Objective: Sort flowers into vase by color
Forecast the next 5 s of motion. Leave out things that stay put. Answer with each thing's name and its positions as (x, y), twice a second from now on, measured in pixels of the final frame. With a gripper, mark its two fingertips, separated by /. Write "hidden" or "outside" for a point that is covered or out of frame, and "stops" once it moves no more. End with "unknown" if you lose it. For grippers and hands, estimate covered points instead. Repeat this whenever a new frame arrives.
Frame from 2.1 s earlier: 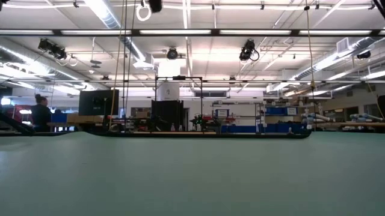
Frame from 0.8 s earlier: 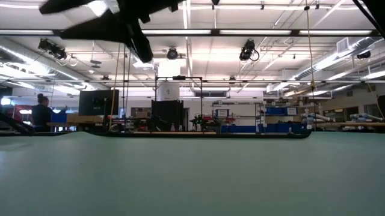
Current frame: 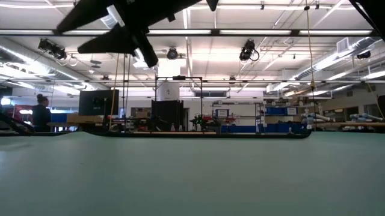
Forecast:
robot's right gripper: (58, 28)/(78, 49) (76, 44)/(94, 63) (77, 43)/(95, 63) (75, 42)/(94, 62) (69, 36)/(89, 58) (68, 34)/(88, 57) stops

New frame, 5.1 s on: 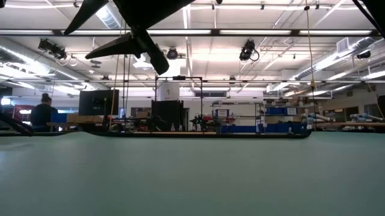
robot's right gripper: (67, 34)/(86, 57) (63, 31)/(83, 55) (62, 30)/(83, 55) (62, 30)/(83, 55) (62, 30)/(83, 55) (66, 37)/(85, 59) (71, 42)/(89, 63) (77, 53)/(96, 73) (80, 59)/(102, 79) (131, 101)/(159, 117) (133, 101)/(160, 116)

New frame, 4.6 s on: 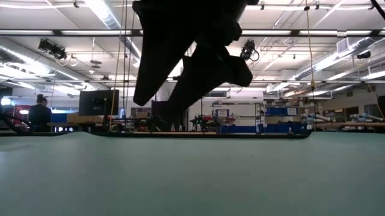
robot's right gripper: (140, 105)/(167, 119) (133, 102)/(160, 116) (61, 39)/(95, 70) (64, 41)/(95, 65) (72, 50)/(103, 75) (69, 46)/(101, 73) (68, 46)/(101, 73) (72, 49)/(104, 75) (80, 56)/(111, 81) (75, 46)/(111, 76) outside/(82, 52)

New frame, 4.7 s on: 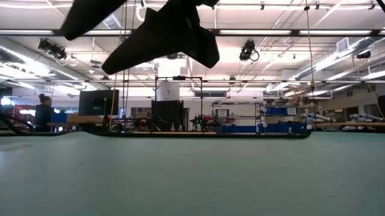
robot's right gripper: (72, 42)/(109, 74) outside outside outside outside outside outside outside outside outside outside

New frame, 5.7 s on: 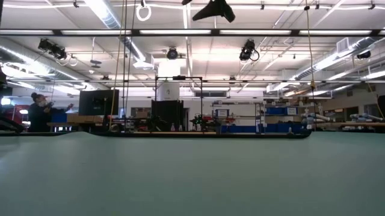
artificial flower with green stem: hidden (170, 4) (158, 7) (130, 6) (75, 9) hidden hidden hidden hidden hidden hidden
robot's right gripper: (180, 3)/(190, 18) outside outside outside/(220, 10) (198, 7)/(204, 25) (187, 36)/(195, 54) (184, 41)/(192, 60) (184, 42)/(193, 60) (184, 40)/(192, 59) (183, 39)/(190, 58) (185, 44)/(192, 62)

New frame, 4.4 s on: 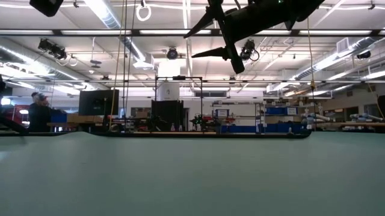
artificial flower with green stem: hidden hidden (40, 24) (22, 21) hidden hidden hidden hidden hidden hidden hidden
robot's right gripper: (183, 39)/(190, 57) (185, 44)/(192, 61) (185, 46)/(192, 63) (185, 47)/(192, 65) (185, 49)/(193, 67) (186, 51)/(193, 68) (186, 51)/(194, 68) (187, 52)/(194, 69) (186, 51)/(193, 68) stops

